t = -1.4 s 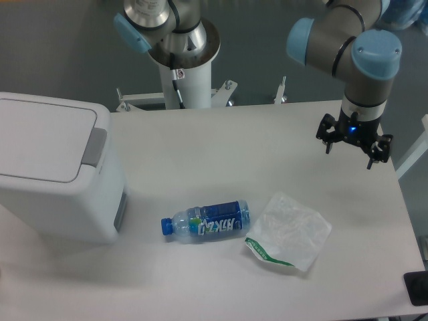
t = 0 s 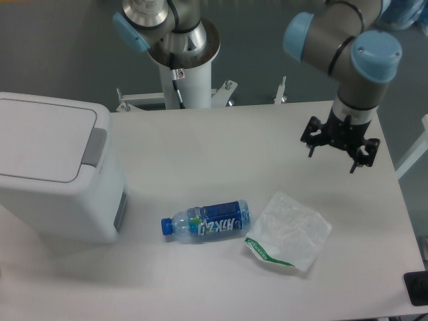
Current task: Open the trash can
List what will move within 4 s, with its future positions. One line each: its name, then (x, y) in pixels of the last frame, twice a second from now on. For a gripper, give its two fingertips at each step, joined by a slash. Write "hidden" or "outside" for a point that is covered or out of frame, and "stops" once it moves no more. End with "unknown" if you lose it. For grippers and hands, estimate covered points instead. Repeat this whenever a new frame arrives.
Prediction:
white trash can lid: (43, 140) (43, 140) (43, 140) (43, 140) (43, 140) (43, 140) (14, 96) hidden hidden
gripper: (350, 169)/(313, 154) (311, 191)/(268, 184) (257, 212)/(211, 209) (196, 185)/(146, 175) (159, 152)/(111, 139) (146, 166)/(99, 154) (148, 166)/(101, 155) (149, 166)/(101, 154) (249, 157)/(203, 153)

